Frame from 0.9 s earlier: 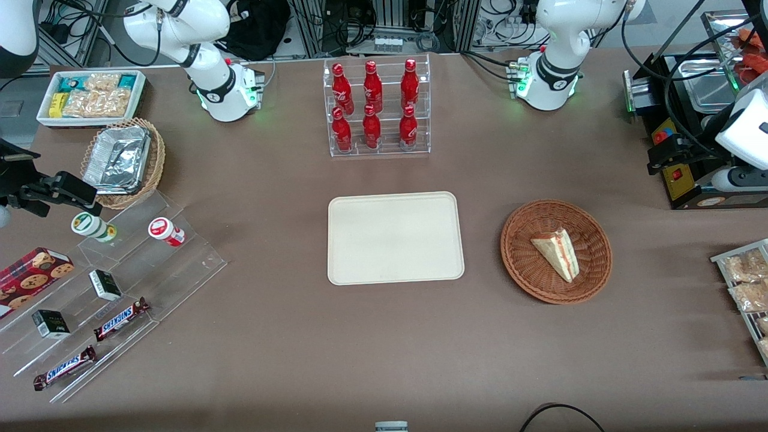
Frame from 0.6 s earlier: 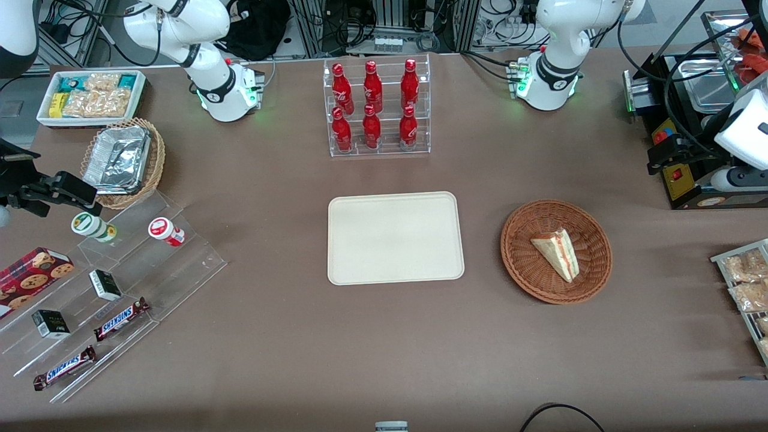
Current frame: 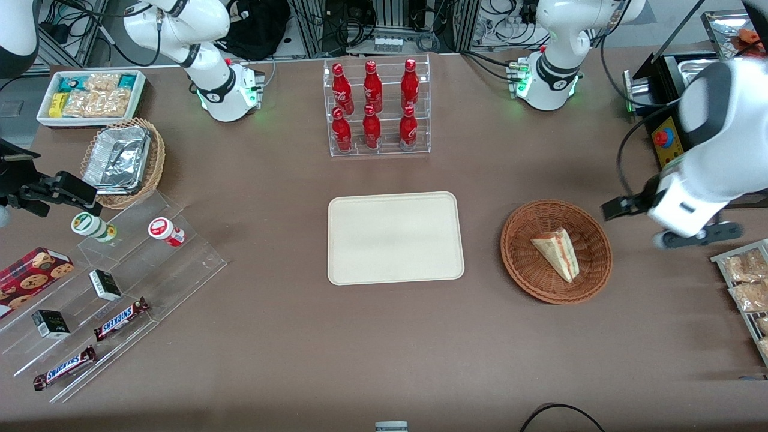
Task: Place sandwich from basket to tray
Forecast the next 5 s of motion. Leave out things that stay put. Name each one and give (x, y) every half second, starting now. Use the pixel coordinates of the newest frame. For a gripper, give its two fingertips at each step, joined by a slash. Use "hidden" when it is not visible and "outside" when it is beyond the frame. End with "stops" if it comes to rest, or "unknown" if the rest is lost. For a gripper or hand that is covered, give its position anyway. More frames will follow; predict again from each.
wrapped triangular sandwich: (557, 254) (557, 255) (557, 256) (557, 257) (554, 253) (528, 243) (453, 234) (413, 229) (403, 228) stops
gripper: (608, 215)/(650, 208) (571, 238)/(601, 221) (548, 241)/(574, 224) (543, 250)/(565, 236) (560, 248)/(567, 243) (529, 229)/(534, 227) (446, 212)/(451, 211) (409, 209)/(414, 208) (397, 214)/(402, 214) (389, 217)/(405, 216) (402, 218)/(437, 210)

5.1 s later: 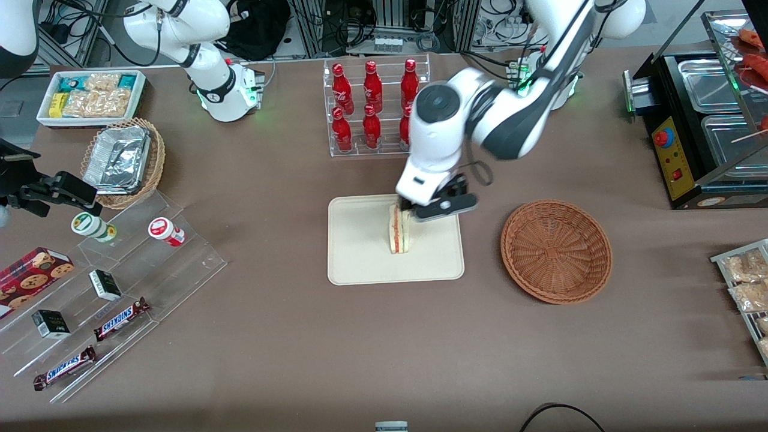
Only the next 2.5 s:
gripper: (415, 213)/(450, 204) (514, 199)/(555, 184) (600, 176)/(646, 169) (622, 170)/(669, 167) (623, 173)/(673, 171) (635, 182)/(687, 179)

